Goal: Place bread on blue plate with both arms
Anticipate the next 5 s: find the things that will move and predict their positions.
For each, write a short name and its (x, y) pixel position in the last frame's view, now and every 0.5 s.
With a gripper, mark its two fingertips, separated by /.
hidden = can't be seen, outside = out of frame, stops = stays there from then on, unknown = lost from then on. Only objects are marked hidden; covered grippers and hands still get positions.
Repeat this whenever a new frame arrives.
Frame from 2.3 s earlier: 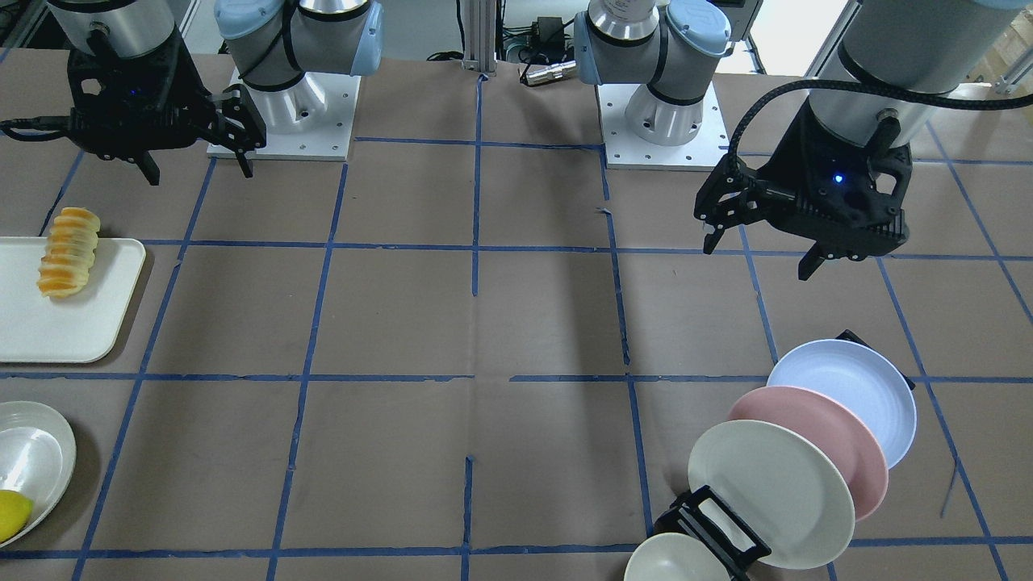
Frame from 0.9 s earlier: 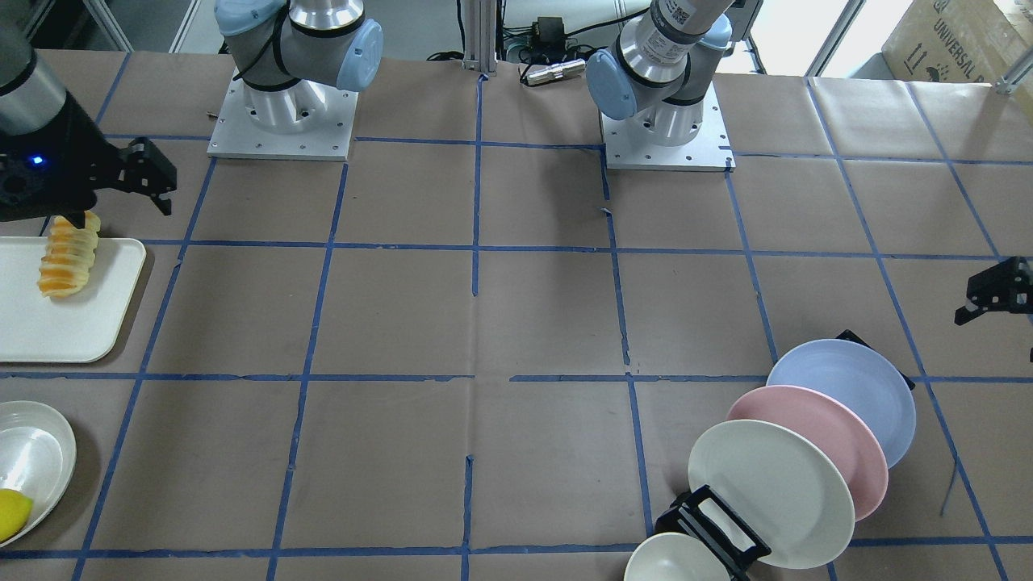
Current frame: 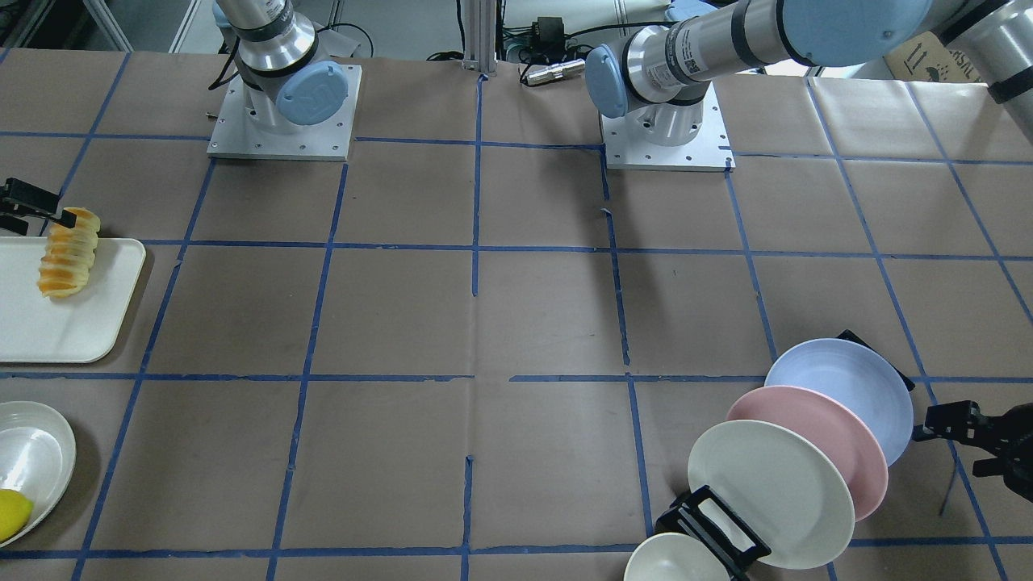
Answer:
ridged golden bread: (69, 252) (69, 252) (69, 252) (61, 252) (39, 253) (19, 242) (44, 202) (116, 182) (191, 176) (265, 219) (339, 268)
blue plate: (841, 407) (841, 407) (841, 407) (845, 406) (854, 406) (869, 370) (843, 306) (711, 295) (547, 300) (515, 325) (498, 352)
robot's left gripper: (973, 467)/(918, 435) (951, 462)/(899, 434) (935, 454)/(888, 433) (918, 448)/(897, 441) (920, 441)/(916, 440) (951, 391)/(948, 390) (945, 317)/(941, 316) (795, 303)/(791, 303) (631, 296)/(628, 297) (557, 304)/(552, 305) (613, 320)/(561, 324)
robot's right gripper: (66, 221)/(21, 228) (66, 224)/(25, 229) (90, 233)/(52, 237) (86, 238)/(67, 239) (54, 238)/(46, 239) (12, 224)/(1, 225) (55, 181)/(44, 182) (154, 151)/(142, 152) (215, 150)/(203, 151) (262, 168)/(250, 168) (331, 222)/(320, 223)

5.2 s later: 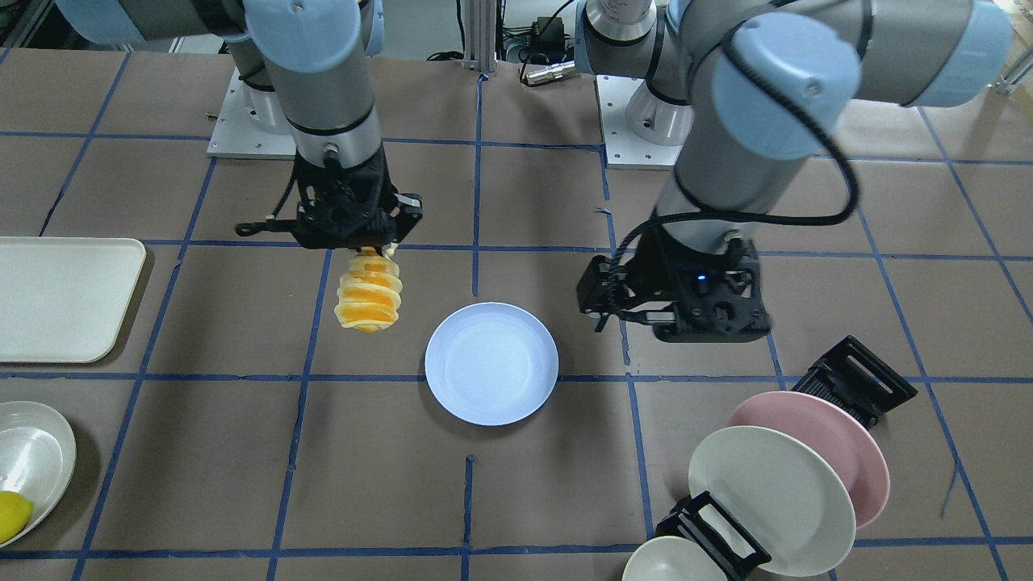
ridged golden bread: (370, 287) (420, 321) (470, 356) (493, 361) (505, 353) (515, 345) stops
robot's left gripper: (673, 325)/(597, 325) (820, 295)/(730, 283) (798, 253)/(716, 241) (792, 253)/(712, 240) (794, 254)/(714, 241) (795, 254)/(714, 241) (795, 254)/(715, 241) (797, 253)/(716, 239) (794, 241)/(713, 229) (763, 237)/(687, 222) (772, 233)/(695, 220)
robot's right gripper: (376, 256)/(365, 257) (449, 315)/(439, 316) (479, 339)/(470, 340) (487, 341)/(479, 342) (511, 337)/(468, 343) (515, 350)/(452, 359) (439, 371)/(362, 373) (353, 304)/(272, 298) (276, 219)/(187, 218) (273, 171)/(188, 169) (272, 173)/(188, 170)

